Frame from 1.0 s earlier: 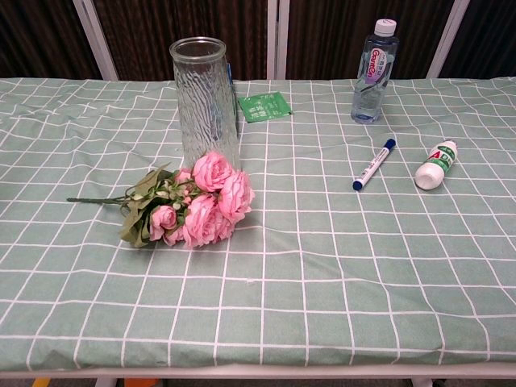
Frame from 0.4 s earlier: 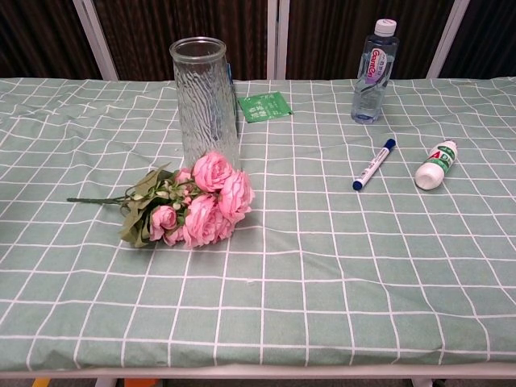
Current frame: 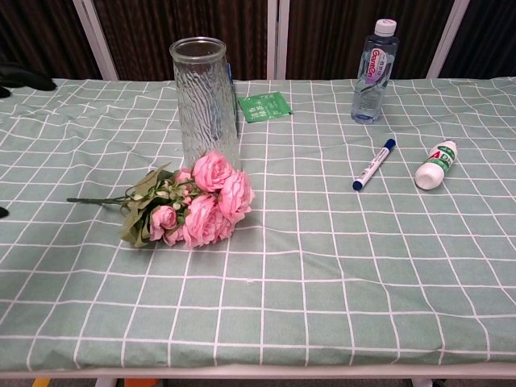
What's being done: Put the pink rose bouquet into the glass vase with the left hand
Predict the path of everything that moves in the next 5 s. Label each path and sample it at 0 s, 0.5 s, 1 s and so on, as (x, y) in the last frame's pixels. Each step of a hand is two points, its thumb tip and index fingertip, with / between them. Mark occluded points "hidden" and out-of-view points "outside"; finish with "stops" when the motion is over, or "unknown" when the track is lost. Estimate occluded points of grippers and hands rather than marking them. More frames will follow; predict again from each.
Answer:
pink rose bouquet: (181, 202) (181, 202) (181, 202) (181, 205) (176, 211) (157, 225) (106, 199) (14, 69) hidden hidden hidden
left robot hand: (7, 214)/(55, 86) (139, 234)/(181, 132) (182, 239)/(213, 150) (196, 250)/(232, 167) (193, 258)/(231, 178) (188, 251)/(211, 180) (154, 212)/(169, 145) (61, 79)/(69, 0) outside outside outside

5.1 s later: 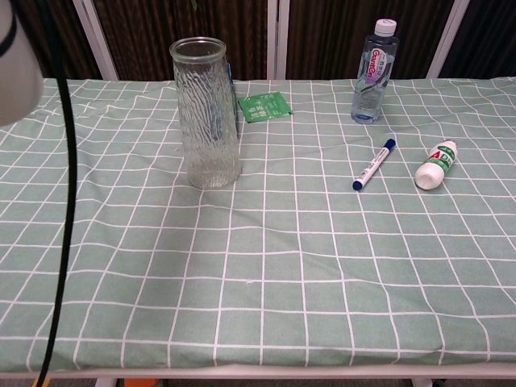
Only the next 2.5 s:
pink rose bouquet: hidden (188, 3) (184, 4) (193, 10) (206, 23) (206, 23)

